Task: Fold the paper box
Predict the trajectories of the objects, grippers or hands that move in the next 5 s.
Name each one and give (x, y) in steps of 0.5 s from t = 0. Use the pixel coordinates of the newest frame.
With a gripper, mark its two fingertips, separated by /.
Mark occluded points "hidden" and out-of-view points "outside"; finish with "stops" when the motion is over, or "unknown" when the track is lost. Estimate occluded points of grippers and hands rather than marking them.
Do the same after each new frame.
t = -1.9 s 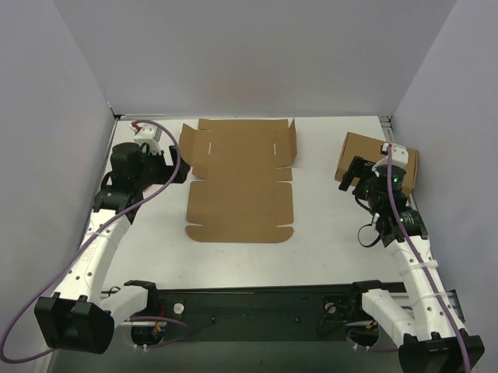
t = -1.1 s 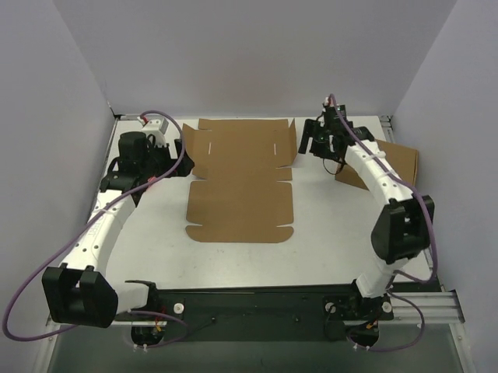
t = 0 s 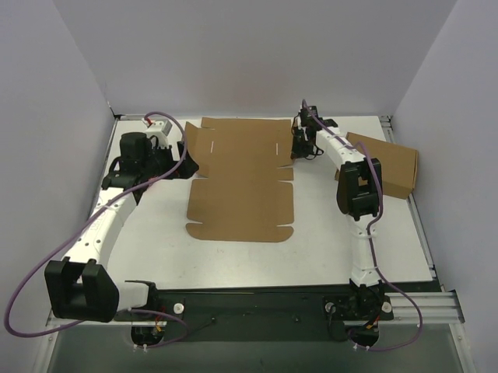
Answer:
unfolded brown cardboard box blank: (240, 180) (250, 194) (262, 196) (264, 195) (262, 195) (259, 194) (261, 196) (267, 212) (267, 220) (268, 224) (268, 225)
robot's left gripper: (175, 165)/(197, 166) (167, 162)/(186, 159) (168, 172)/(184, 165) (178, 175)/(190, 167) (178, 172)/(190, 165) (187, 171)/(194, 166) (195, 168)/(195, 168) (207, 172)/(207, 172) (215, 179)/(215, 179) (220, 185)/(220, 185) (220, 188)/(220, 188)
robot's right gripper: (292, 157)/(295, 158) (299, 159)/(301, 159) (314, 163)/(317, 163) (318, 161)/(321, 161) (316, 162)/(318, 162) (314, 162)/(316, 162) (315, 162)/(321, 163) (325, 157)/(347, 164) (304, 145)/(310, 165) (309, 140)/(306, 166) (300, 147)/(299, 172)

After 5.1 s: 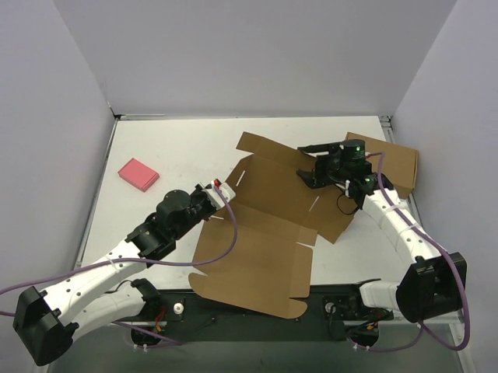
unfolded brown cardboard box blank: (268, 225) (268, 227) (267, 228) (270, 229) (272, 230) (274, 230) (278, 231) (279, 231) (282, 232) (293, 238) (292, 235)
robot's left gripper: (220, 188)/(220, 188) (219, 189)/(219, 189) (210, 180)/(228, 201) (206, 170)/(224, 185) (192, 174)/(213, 179) (186, 162)/(208, 168) (235, 151)/(254, 161) (246, 158)/(264, 166) (255, 171)/(272, 177) (266, 172)/(282, 177) (242, 159)/(259, 163)
robot's right gripper: (299, 149)/(298, 171) (298, 160)/(297, 168) (297, 169)/(296, 172) (296, 167)/(295, 171) (298, 171)/(298, 174) (301, 173)/(301, 176) (304, 175)/(304, 178) (305, 175)/(305, 178) (305, 176)/(305, 179) (308, 180)/(308, 183) (299, 175)/(300, 178)

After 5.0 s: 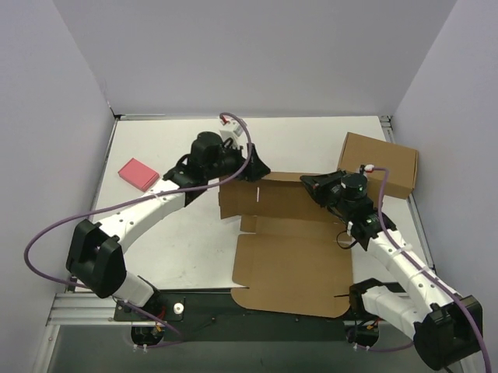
unfolded brown cardboard box blank: (293, 237) (284, 217) (283, 213) (285, 214) (288, 216) (292, 219) (296, 221) (299, 222) (302, 222) stops
robot's left gripper: (252, 165)/(269, 169) (205, 144)/(223, 145) (226, 172)/(241, 174) (227, 176)/(242, 175) (235, 175)/(250, 173) (244, 175)/(257, 171) (252, 175)/(260, 171) (256, 174)/(263, 171) (240, 167)/(253, 171) (235, 209)/(248, 213) (242, 215)/(255, 218)
robot's right gripper: (302, 177)/(303, 180) (273, 161)/(274, 163) (277, 165)/(278, 167) (280, 167)/(281, 169) (283, 169)/(284, 171) (287, 169)/(288, 171) (290, 170)/(291, 172) (294, 171)/(295, 173) (299, 169)/(300, 171) stops

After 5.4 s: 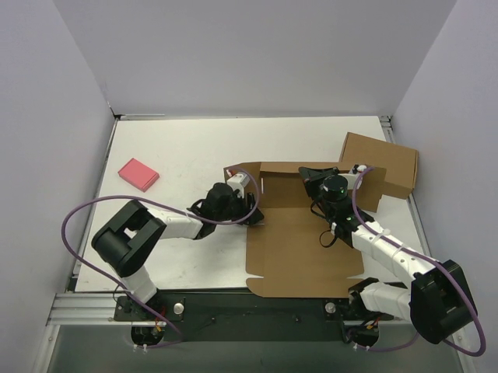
unfolded brown cardboard box blank: (304, 221) (305, 221) (306, 222) (307, 223) (307, 223) (307, 223) (308, 224) (311, 224) (315, 225) stops
robot's left gripper: (253, 213)/(264, 215) (265, 212)/(275, 216) (266, 213)/(277, 218) (229, 183)/(243, 193) (204, 169)/(219, 170) (227, 175)/(240, 179) (236, 190)/(249, 196) (246, 190)/(258, 199) (255, 193)/(266, 204) (262, 190)/(274, 201) (266, 185)/(279, 198)
robot's right gripper: (301, 168)/(302, 171) (301, 168)/(302, 171) (302, 168)/(303, 170) (304, 170)/(305, 172) (305, 172)/(306, 175) (307, 172)/(307, 175) (307, 172)/(307, 175) (309, 174)/(310, 176) stops

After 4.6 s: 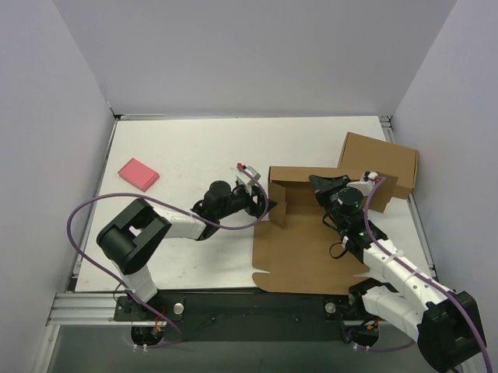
unfolded brown cardboard box blank: (317, 223) (317, 222) (315, 220) (314, 220) (310, 220) (303, 218) (278, 223) (257, 248) (250, 253) (242, 253) (243, 253)
robot's left gripper: (263, 189)/(276, 201) (266, 185)/(279, 198) (262, 185)/(277, 198) (267, 179)/(281, 192) (264, 177)/(274, 183) (263, 177)/(267, 179) (243, 176)/(246, 178) (243, 190)/(245, 192) (244, 192)/(245, 194) (239, 192)/(240, 193) (235, 189)/(236, 190)
robot's right gripper: (311, 177)/(313, 179) (313, 176)/(314, 179) (312, 177)/(313, 179) (311, 177)/(312, 179) (311, 177)/(312, 180) (309, 179)/(309, 182) (306, 176)/(321, 190) (287, 197)/(311, 188) (285, 213)/(301, 199) (290, 207)/(292, 204) (288, 206)/(290, 204)

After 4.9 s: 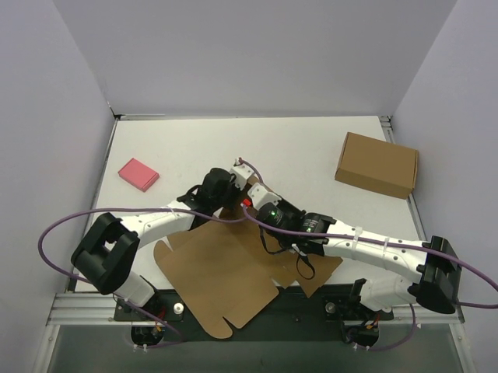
unfolded brown cardboard box blank: (241, 254) (246, 252) (248, 245) (248, 242) (246, 242) (247, 242) (247, 242) (245, 242) stops
robot's left gripper: (235, 191)/(236, 192) (232, 189)/(233, 190) (218, 188)/(220, 189) (215, 188)/(216, 189) (213, 190)/(214, 191) (212, 191)/(213, 191) (212, 191)/(213, 191) (211, 192)/(212, 192) (210, 191)/(211, 192) stops
robot's right gripper: (288, 207)/(291, 204) (283, 210)/(300, 196) (311, 182)/(335, 185) (298, 189)/(316, 196) (295, 188)/(311, 197) (298, 188)/(316, 197) (297, 191)/(318, 198) (295, 188)/(316, 196) (298, 191)/(321, 197) (299, 193)/(319, 198) (292, 195)/(310, 203)

